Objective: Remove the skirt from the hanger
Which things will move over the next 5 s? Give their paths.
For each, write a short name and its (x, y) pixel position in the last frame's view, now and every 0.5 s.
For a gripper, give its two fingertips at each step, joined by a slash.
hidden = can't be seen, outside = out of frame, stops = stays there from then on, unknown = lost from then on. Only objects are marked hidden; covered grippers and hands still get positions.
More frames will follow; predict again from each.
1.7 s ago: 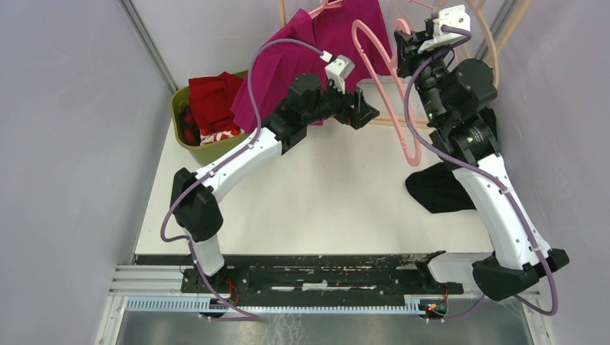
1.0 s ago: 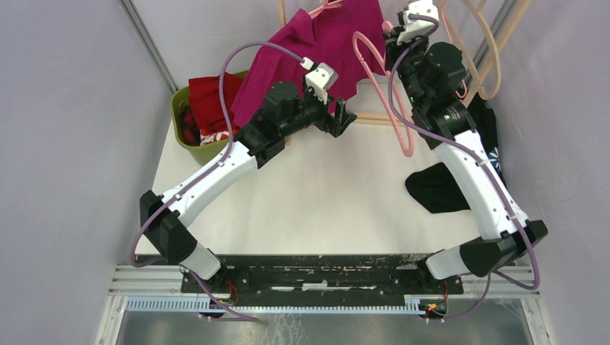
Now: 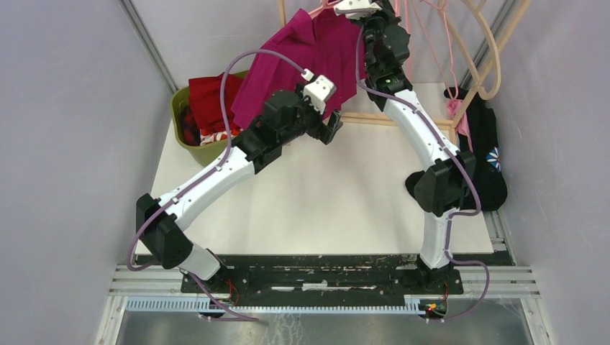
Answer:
thick pink plastic hanger: (405, 38) (413, 36) (421, 33) (423, 28) (423, 24) (422, 24) (420, 24) (427, 24) (439, 24) stops
wooden hanger: (475, 40) (473, 39) (472, 38) (470, 37) (469, 36) (470, 35) (471, 34) (469, 33) (465, 33) (463, 29) (462, 24)
thin pink wire hanger: (438, 40) (437, 37) (437, 33) (435, 30) (435, 28) (439, 25) (442, 22) (440, 21) (435, 21) (440, 18) (448, 14)
robot's left gripper: (320, 105)/(342, 122) (315, 108)/(337, 125) (314, 109)/(336, 126) (311, 112)/(332, 129) (307, 117)/(328, 134) (307, 119)/(328, 135) (306, 120)/(328, 137) (306, 123)/(326, 140) (306, 123)/(326, 140) (308, 123)/(329, 140) (311, 121)/(331, 138)

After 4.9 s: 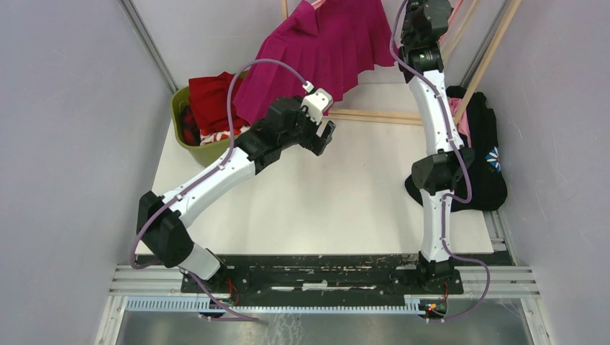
magenta pleated skirt: (313, 50) (313, 50) (313, 50) (312, 51) (310, 53) (316, 66) (311, 65) (307, 65) (306, 63) (307, 59) (309, 56)
thick pink plastic hanger: (438, 21) (430, 24) (421, 27) (402, 48) (384, 68) (354, 92) (356, 97) (358, 94) (358, 89) (356, 82) (353, 75)
wooden hanger: (462, 24) (462, 22) (462, 21) (465, 21) (469, 21) (469, 37) (473, 36) (471, 36) (470, 37) stops
thin pink wire hanger: (448, 14) (448, 14) (448, 14) (452, 14) (453, 18) (450, 39) stops
robot's left gripper: (311, 121)/(331, 138) (311, 122)/(331, 138) (310, 122)/(330, 139) (310, 124)/(330, 141) (313, 107)/(335, 125) (333, 80)/(357, 93) (353, 90)/(376, 99) (359, 93)/(384, 101) (364, 96)/(364, 96) (354, 98)/(354, 98) (342, 89)/(342, 89)
robot's right gripper: outside outside outside (406, 16)/(406, 15) (389, 22)/(390, 22) (357, 43)/(358, 42) (355, 49)/(355, 49) (362, 52)/(363, 52) (369, 51)/(370, 51) (360, 62)/(367, 60) (372, 65)/(395, 59)

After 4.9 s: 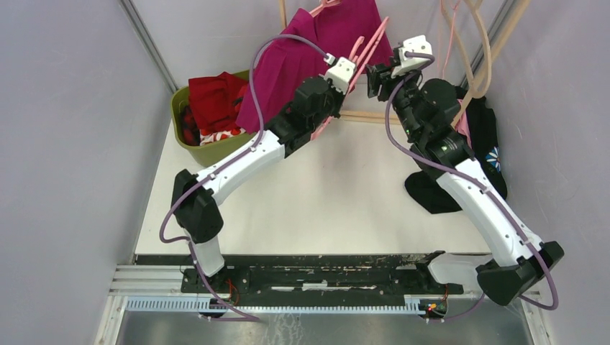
magenta pleated skirt: (309, 55) (308, 58) (310, 60) (316, 61) (320, 62) (320, 62) (320, 63) (320, 63) (319, 63) (319, 66) (322, 73)
thick pink plastic hanger: (353, 76) (354, 66) (351, 55) (341, 43) (344, 40) (345, 46) (338, 52) (333, 58) (330, 70) (328, 72) (343, 62)
thin pink wire hanger: (450, 40) (445, 38) (442, 34) (445, 29) (443, 28) (438, 28) (437, 25) (443, 35) (434, 38) (445, 49) (451, 51)
robot's left gripper: (343, 91)/(343, 91) (345, 78)/(345, 78) (343, 79)/(343, 79) (332, 42)/(332, 42) (342, 47)/(342, 47) (332, 63)/(332, 63) (324, 63)/(324, 63) (320, 72)/(320, 72) (319, 81)/(319, 81) (317, 83)/(317, 83) (318, 73)/(318, 73)
robot's right gripper: (367, 64)/(389, 57) (371, 73)/(392, 67) (359, 69)/(379, 65) (371, 78)/(390, 75) (381, 74)/(401, 72) (384, 95)/(384, 95) (376, 85)/(376, 85) (374, 106)/(374, 106) (373, 110)/(373, 110) (374, 119)/(374, 119) (375, 123)/(375, 123)

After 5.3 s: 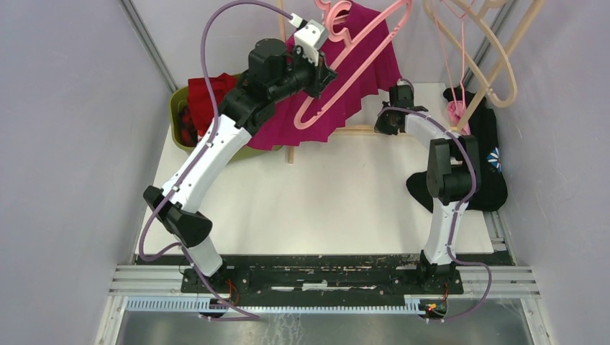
magenta pleated skirt: (324, 76) (321, 77) (319, 78) (319, 78) (319, 78) (318, 78) (317, 78) (319, 78) (322, 78) (316, 79) (311, 79)
thick pink plastic hanger: (352, 55) (360, 55) (359, 50) (355, 42) (352, 37) (349, 35) (346, 33) (343, 40) (337, 45) stops
robot's left gripper: (336, 73)/(336, 73) (349, 68)/(349, 68) (351, 63)/(351, 63) (351, 49)/(351, 49) (349, 42)/(349, 42) (347, 39)/(347, 39) (341, 33)/(347, 34) (336, 30)/(357, 34) (323, 11)/(352, 19) (294, 16)/(326, 28) (276, 26)/(305, 36)
robot's right gripper: (377, 130)/(377, 130) (382, 112)/(382, 112) (385, 97)/(385, 97) (386, 93)/(386, 93) (388, 90)/(388, 90) (389, 90)/(389, 90) (390, 90)/(390, 90) stops

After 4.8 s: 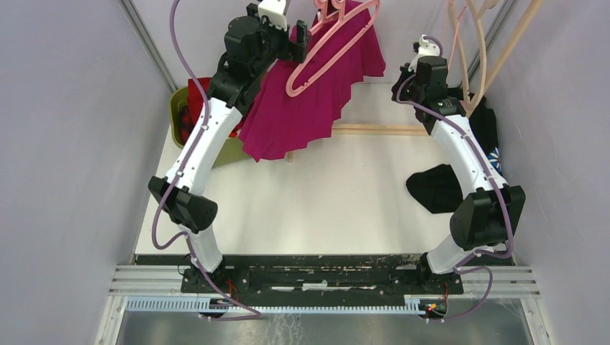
magenta pleated skirt: (309, 80) (316, 77) (310, 78) (345, 78) (350, 81) (342, 81) (360, 77) (345, 74) (340, 74) (345, 73) (351, 67)
thick pink plastic hanger: (334, 40) (338, 43) (337, 40) (368, 52) (378, 52) (371, 47) (376, 47) (377, 42) (376, 45) (376, 44) (375, 39)
pink skirt hanger: (327, 16) (326, 16) (328, 16) (362, 21) (368, 19) (363, 17) (372, 17) (367, 15) (364, 14) (362, 14) (358, 10)
robot's left gripper: (279, 24)/(309, 34) (295, 35)/(306, 40) (312, 42)/(313, 42) (347, 49)/(348, 50) (349, 49)/(364, 60) (343, 52)/(357, 63) (346, 53)/(346, 54) (336, 46)/(337, 47) (332, 44)/(333, 44) (334, 43)/(335, 43) (334, 37)/(334, 37)

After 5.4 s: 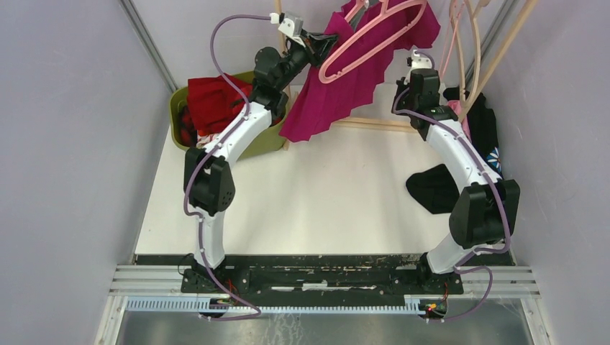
magenta pleated skirt: (355, 59) (363, 53) (367, 50) (365, 59) (337, 71) (298, 120) (288, 155) (283, 161) (283, 171) (293, 177) (303, 181)
thick pink plastic hanger: (373, 35) (373, 35) (370, 32) (369, 37) (366, 42) (401, 35) (380, 38) (381, 38) (378, 38) (370, 37) (367, 35)
pink skirt hanger: (356, 9) (352, 8) (347, 9) (342, 16) (329, 26) (317, 61) (305, 94) (305, 104) (313, 117) (322, 127) (327, 132)
robot's left gripper: (335, 32)/(336, 33) (339, 30)/(339, 31) (334, 32)/(334, 33) (328, 47)/(328, 47) (307, 61)/(307, 62) (281, 93)/(282, 93) (269, 122)/(269, 123) (269, 127)/(269, 128) (274, 134)/(274, 135) (280, 140)/(280, 141) (286, 143)/(286, 144)
robot's right gripper: (396, 102)/(396, 102) (396, 105)/(396, 105) (396, 110)/(396, 110) (395, 113)/(395, 113) (396, 109)/(396, 109) (407, 82)/(411, 82) (431, 72)/(439, 71) (426, 72)/(435, 71) (394, 92)/(405, 86) (354, 134)/(360, 126) (342, 144)/(347, 137)

